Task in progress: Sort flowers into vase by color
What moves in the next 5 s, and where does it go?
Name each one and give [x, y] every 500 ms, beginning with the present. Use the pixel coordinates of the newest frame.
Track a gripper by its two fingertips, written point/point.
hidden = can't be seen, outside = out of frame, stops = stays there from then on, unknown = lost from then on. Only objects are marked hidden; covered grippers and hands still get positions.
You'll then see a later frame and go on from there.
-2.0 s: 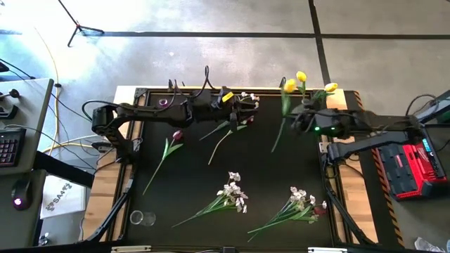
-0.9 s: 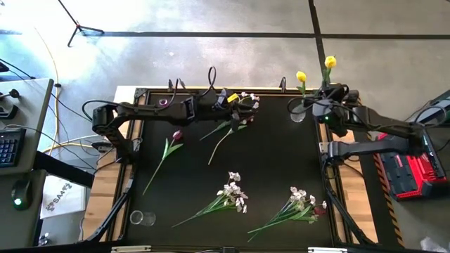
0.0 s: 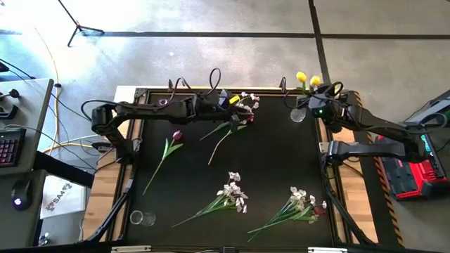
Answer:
dark red tulip with pale stem: [231, 136] [231, 134] [231, 134] [231, 134] [231, 134] [231, 134] [231, 134] [231, 134] [232, 133] [234, 130] [239, 125]
left gripper: [250, 110]/[249, 117] [222, 115]/[221, 120] [204, 134]/[202, 138] [204, 143]/[202, 148] [217, 146]/[213, 151] [229, 149]/[225, 155] [233, 142]/[226, 150] [232, 136]/[223, 145] [231, 134]/[223, 141] [230, 133]/[225, 138] [233, 131]/[231, 133]
right gripper: [309, 96]/[311, 98] [298, 100]/[302, 108] [285, 106]/[282, 113] [275, 119]/[271, 126] [277, 131]/[273, 140] [284, 139]/[280, 151] [286, 144]/[281, 158] stops

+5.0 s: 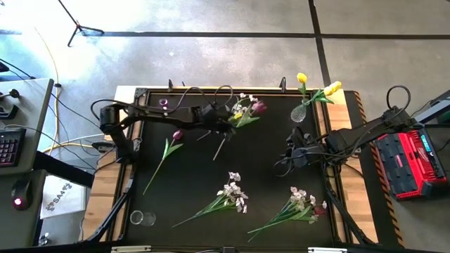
dark red tulip with pale stem: [239, 125] [225, 88] [189, 72] [177, 69] [166, 67] [160, 70] [159, 77] [164, 83] [174, 91] stops
left gripper: [233, 131]/[231, 133] [223, 93]/[222, 95] [187, 76]/[188, 78] [175, 74]/[177, 76] [163, 72]/[165, 74] [159, 76]/[161, 78] [159, 84]/[161, 86] [163, 88]/[165, 90] [169, 91]/[172, 95] [168, 96]/[172, 101] [165, 106]/[170, 110]
right gripper: [285, 141]/[280, 155] [288, 141]/[279, 154] [289, 139]/[278, 152] [287, 136]/[278, 148] [286, 133]/[279, 145] stops

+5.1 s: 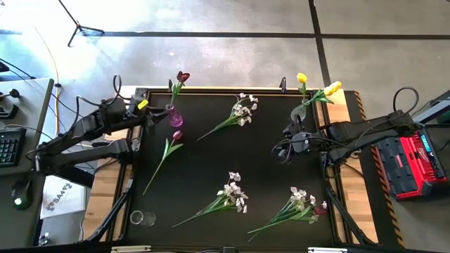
dark red tulip: [165, 155] [165, 155] [165, 155] [165, 155] [165, 155] [175, 158] [179, 120] [166, 94] [150, 83] [157, 83] [159, 89]
left gripper: [165, 108]/[169, 112] [167, 124]/[168, 130] [169, 139]/[166, 148] [171, 151]/[163, 162] [167, 156]/[162, 162] [176, 157]/[174, 160] [180, 124]/[181, 127] [169, 97]/[171, 100] [153, 83]/[155, 86] [159, 83]/[161, 86] [160, 86]/[164, 92]

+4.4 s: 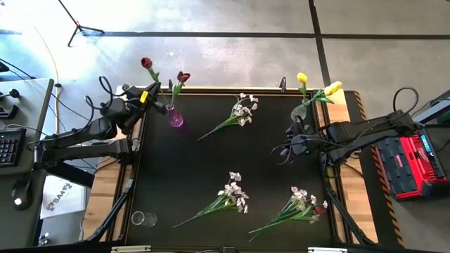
dark red tulip: [156, 82] [158, 87] [160, 93] [162, 97] stops
dark red tulip: [293, 218] [293, 218] [293, 218] [293, 218] [293, 218] [293, 218] [293, 218] [294, 218] [294, 218] [292, 215] [281, 199]
pale pink flower sprig: [290, 209] [290, 209] [290, 209] [290, 209] [290, 209] [290, 209] [290, 209] [294, 206] [297, 204] [299, 204] [294, 206]
left gripper: [158, 82]/[160, 85] [160, 86]/[163, 91] [161, 89]/[166, 97] [161, 91]/[167, 100] [157, 89]/[164, 98] [154, 87]/[161, 97] [168, 89]/[173, 100] [192, 113]/[193, 124] [215, 138]/[214, 148] [237, 159]/[231, 170] [247, 164]/[237, 180]
right gripper: [287, 130]/[282, 143] [287, 133]/[283, 146] [287, 135]/[283, 149] [290, 148]/[288, 162] [297, 174]/[298, 190] [304, 200]/[309, 218] [309, 207]/[311, 216] [309, 210]/[311, 217] [309, 213]/[310, 218] [307, 213]/[307, 216] [293, 203]/[292, 206]

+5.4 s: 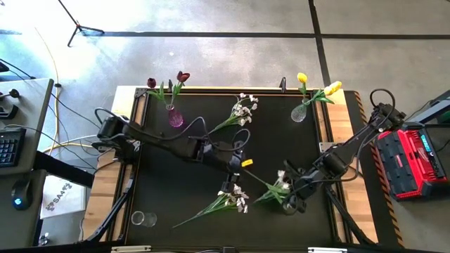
dark red tulip: [271, 190] [269, 190] [267, 189] [265, 185] [266, 175] [267, 151] [268, 127] [271, 120] [274, 131] [272, 133] [267, 135]
pale pink flower sprig: [279, 193] [277, 195] [274, 196] [269, 192] stops
left gripper: [250, 171]/[238, 186] [250, 172]/[239, 183] [249, 173]/[242, 180] [248, 173]/[246, 176] [249, 170]/[247, 172] [252, 150]/[251, 153] [254, 131]/[255, 133] [258, 125]/[258, 128] [261, 135]/[261, 138] [260, 140]/[259, 143] [257, 144]/[256, 147]
right gripper: [281, 195]/[280, 198] [278, 194]/[276, 197] [274, 192]/[273, 196] [273, 186]/[271, 193] [277, 173]/[273, 190] [281, 161]/[279, 176] [286, 150]/[285, 162] [286, 138]/[285, 147] [278, 132]/[276, 139] [268, 129]/[265, 135] [260, 128]/[258, 133]

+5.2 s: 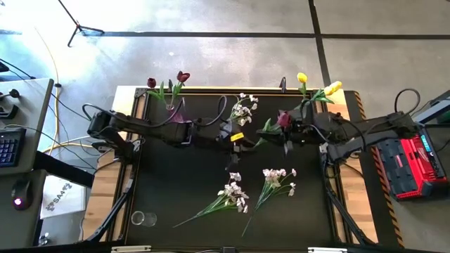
dark red tulip: [265, 135] [256, 125] [247, 114] [213, 97] [173, 78] [161, 74] [162, 76] [164, 84] [166, 93] [165, 102] [167, 104]
left gripper: [256, 145]/[255, 148] [250, 132]/[249, 134] [244, 119]/[244, 121] [212, 101]/[213, 104] [173, 83]/[175, 85] [162, 79]/[165, 81] [163, 79]/[166, 81] [164, 84]/[168, 86] [164, 91]/[171, 93] [158, 99]/[168, 101] [158, 106]/[167, 111]
right gripper: [258, 129]/[256, 134] [261, 126]/[258, 134] [263, 124]/[261, 134] [264, 124]/[261, 134] [264, 124]/[261, 134] [264, 125]/[261, 134] [264, 125]/[261, 134] [264, 126]/[261, 135] [264, 127]/[261, 136] [267, 134]/[263, 142] [281, 148]/[275, 156]

